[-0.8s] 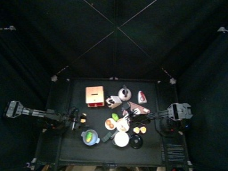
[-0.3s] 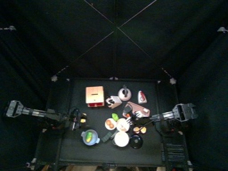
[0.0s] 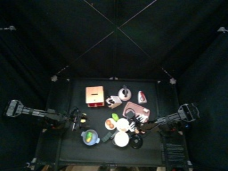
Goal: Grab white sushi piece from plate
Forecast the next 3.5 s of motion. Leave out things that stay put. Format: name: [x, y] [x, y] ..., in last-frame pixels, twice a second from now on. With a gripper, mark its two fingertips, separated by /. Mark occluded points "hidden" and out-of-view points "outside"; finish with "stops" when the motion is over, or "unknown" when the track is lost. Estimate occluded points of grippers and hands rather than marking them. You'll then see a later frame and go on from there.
white slotted spatula: [133, 125] [143, 124] [151, 122] [154, 121] [153, 119] [151, 115] [150, 113] [150, 113]
robot's left gripper: [91, 120]/[89, 128] [91, 119]/[89, 126] [92, 117]/[90, 124] [92, 114]/[91, 121] [92, 112]/[91, 118] stops
robot's right gripper: [129, 123]/[135, 118] [136, 125]/[142, 119] [143, 121]/[148, 116] [145, 121]/[150, 116] [145, 119]/[150, 114] [143, 114]/[149, 111] [144, 112]/[150, 110] [143, 112]/[149, 110]

